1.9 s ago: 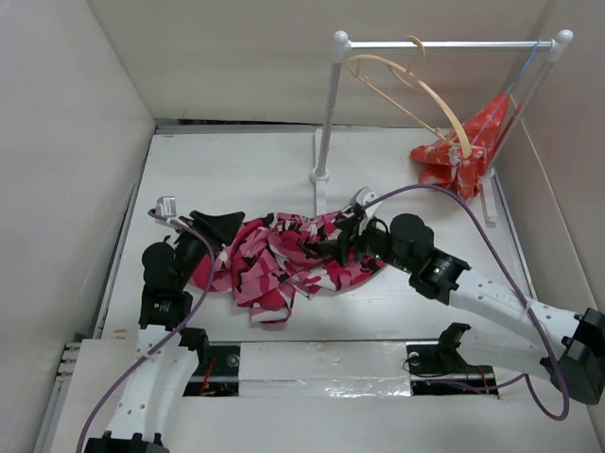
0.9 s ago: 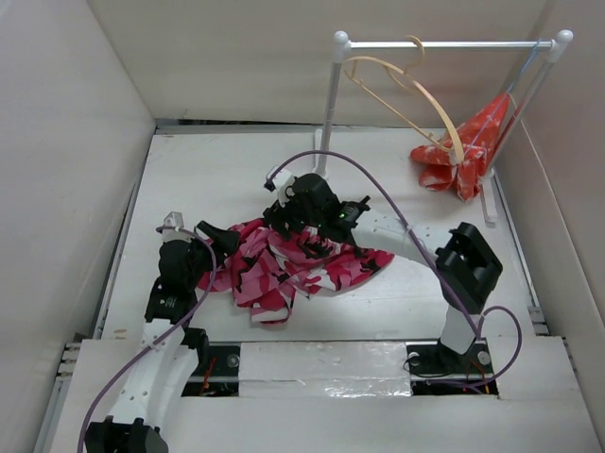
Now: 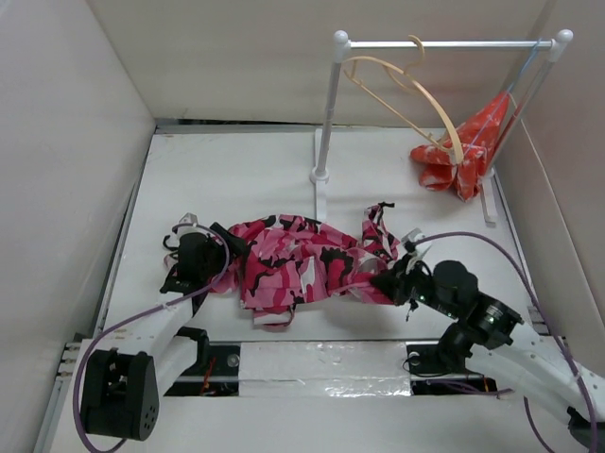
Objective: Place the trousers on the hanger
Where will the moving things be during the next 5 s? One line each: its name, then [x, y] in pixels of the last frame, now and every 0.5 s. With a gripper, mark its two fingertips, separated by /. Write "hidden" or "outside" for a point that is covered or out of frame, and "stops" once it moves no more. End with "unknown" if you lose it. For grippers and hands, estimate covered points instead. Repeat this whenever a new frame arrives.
pink camouflage trousers: [298, 261] [295, 262] [303, 265] [305, 266] [305, 267] [305, 266] [329, 251] [338, 256] [337, 260] [337, 260] [331, 259]
robot's left gripper: [225, 255]/[243, 241] [226, 231]/[228, 229] [229, 198]/[240, 190] [227, 239]/[248, 229] [244, 239]/[247, 238] [245, 237]/[248, 236] [232, 211]/[235, 210] [227, 228]/[230, 226] [254, 224]/[263, 220] [261, 209]/[277, 204] [190, 188]/[202, 180]
robot's right gripper: [368, 280]/[368, 280] [368, 291]/[368, 291] [357, 297]/[380, 280] [374, 228]/[401, 223] [347, 233]/[375, 225] [361, 226]/[384, 223] [438, 199]/[438, 199] [462, 205]/[475, 214] [347, 234]/[351, 232] [309, 246]/[309, 246] [234, 275]/[248, 255]

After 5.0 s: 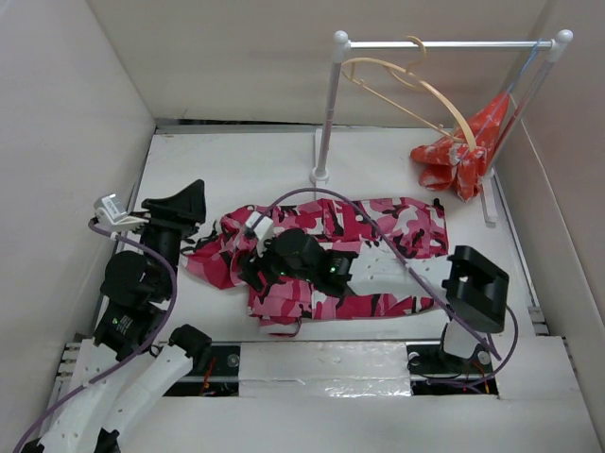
pink camouflage trousers: [331, 259] [331, 259] [335, 259] [345, 260] [348, 260] [349, 260] [347, 259] [337, 253] [318, 251] [308, 253] [306, 254]
robot's left gripper: [191, 187]/[203, 179] [198, 202]/[211, 194] [204, 205]/[217, 198] [249, 209]/[263, 203] [251, 255]/[269, 251] [247, 266]/[266, 260] [253, 259]/[256, 257] [214, 163]/[217, 160] [126, 171]/[129, 168] [132, 188]/[148, 179] [207, 149]/[214, 146]
robot's right gripper: [238, 274]/[251, 254] [223, 281]/[240, 267] [241, 233]/[241, 233] [320, 212]/[320, 212] [321, 205]/[321, 205] [320, 206]/[320, 206] [317, 206]/[319, 207] [317, 220]/[331, 215] [339, 243]/[356, 234] [340, 254]/[340, 254] [264, 296]/[279, 276]

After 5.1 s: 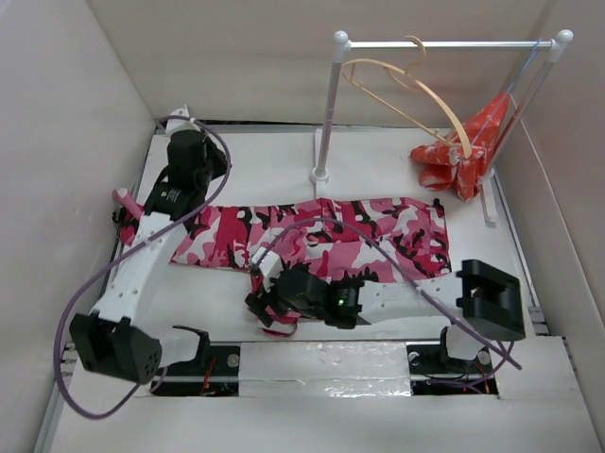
pink camouflage trousers: [306, 254] [306, 254] [306, 254] [306, 250] [306, 248] [306, 248] [308, 246] [305, 254] [287, 260] stops
robot's left gripper: [217, 156]/[222, 154] [211, 176]/[218, 172] [216, 179]/[223, 176] [254, 193]/[260, 191] [258, 250]/[273, 246] [248, 281]/[263, 275] [236, 226]/[239, 224] [153, 227]/[156, 224] [101, 261]/[103, 258] [97, 252]/[98, 248] [126, 237]/[129, 234]
robot's right gripper: [249, 305]/[265, 282] [253, 313]/[268, 287] [265, 289]/[265, 289] [366, 243]/[366, 243] [382, 255]/[382, 255] [380, 255]/[380, 255] [373, 257]/[373, 257] [311, 309]/[318, 297] [322, 284]/[326, 279] [392, 235]/[410, 235] [431, 217]/[453, 230]

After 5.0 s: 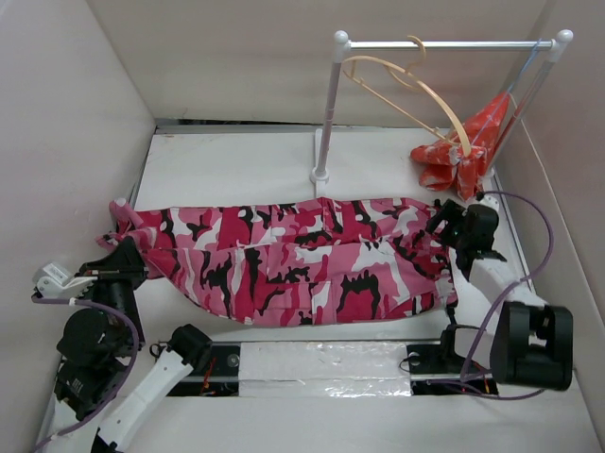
pink camouflage trousers: [291, 260] [291, 260] [293, 261] [303, 253] [305, 251] [305, 251] [305, 251] [304, 246] [295, 254] [298, 250] [306, 247]
robot's left gripper: [126, 237]/[128, 235] [124, 237]/[126, 235] [127, 236]/[130, 234] [129, 236]/[132, 234] [133, 235]/[136, 233] [137, 234]/[140, 232] [128, 236]/[131, 234] [118, 241]/[120, 238] [87, 249]/[89, 246] [119, 248]/[121, 245] [163, 226]/[167, 224]
robot's right gripper: [430, 220]/[452, 233] [435, 209]/[450, 221] [445, 217]/[445, 217] [444, 192]/[444, 193] [468, 201]/[485, 218] [459, 257]/[472, 273] [457, 275]/[462, 285] [484, 255]/[484, 255] [512, 257]/[512, 257] [503, 231]/[503, 231] [481, 200]/[481, 200]

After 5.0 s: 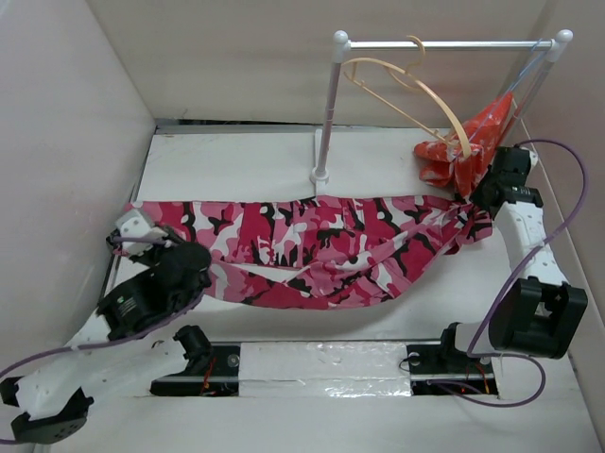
pink camouflage trousers: [306, 247] [307, 235] [302, 231] [304, 228] [302, 229] [294, 232] [296, 229] [301, 225] stops
robot's left gripper: [163, 226]/[167, 224] [115, 233]/[117, 230] [104, 224]/[106, 221] [120, 218]/[123, 215] [109, 218]/[112, 214] [111, 246]/[114, 243] [120, 206]/[123, 204] [138, 204]/[149, 196] [171, 189]/[185, 179] [312, 206]/[324, 204] [322, 230]/[335, 229]
robot's right gripper: [481, 200]/[481, 200] [476, 200]/[476, 200] [470, 182]/[470, 182] [461, 176]/[461, 176] [459, 175]/[459, 175] [454, 176]/[454, 176] [454, 176]/[454, 176] [450, 171]/[461, 177] [443, 178]/[465, 193] [451, 217]/[468, 231] [455, 228]/[455, 228]

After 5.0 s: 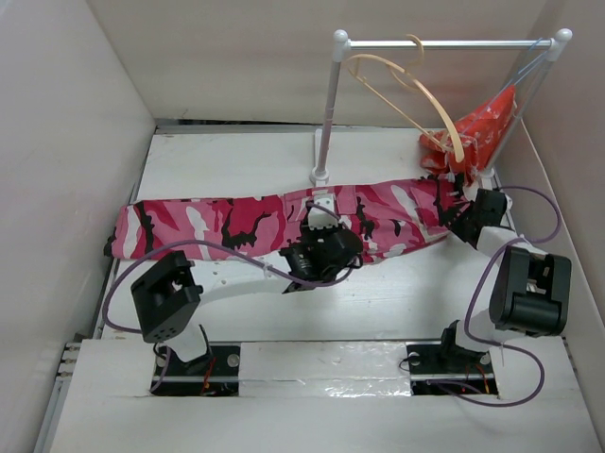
pink camouflage trousers: [299, 225] [302, 235] [302, 235] [302, 231] [302, 231] [302, 231] [302, 231] [305, 237] [313, 245] [334, 250] [360, 255]
robot's left gripper: [322, 230]/[335, 229] [308, 226]/[321, 224] [304, 232]/[317, 230] [305, 243]/[315, 242] [307, 244]/[316, 243] [308, 243]/[317, 242] [297, 239]/[306, 237] [279, 246]/[287, 244] [303, 268]/[307, 268] [326, 276]/[329, 275] [384, 305]/[387, 306]
robot's right gripper: [455, 228]/[455, 228] [464, 251]/[467, 254] [465, 255]/[485, 278] [468, 238]/[475, 247] [466, 234]/[484, 254] [459, 227]/[475, 244] [462, 229]/[464, 233] [474, 224]/[474, 224] [475, 223]/[475, 223] [478, 200]/[478, 200] [472, 178]/[472, 178]

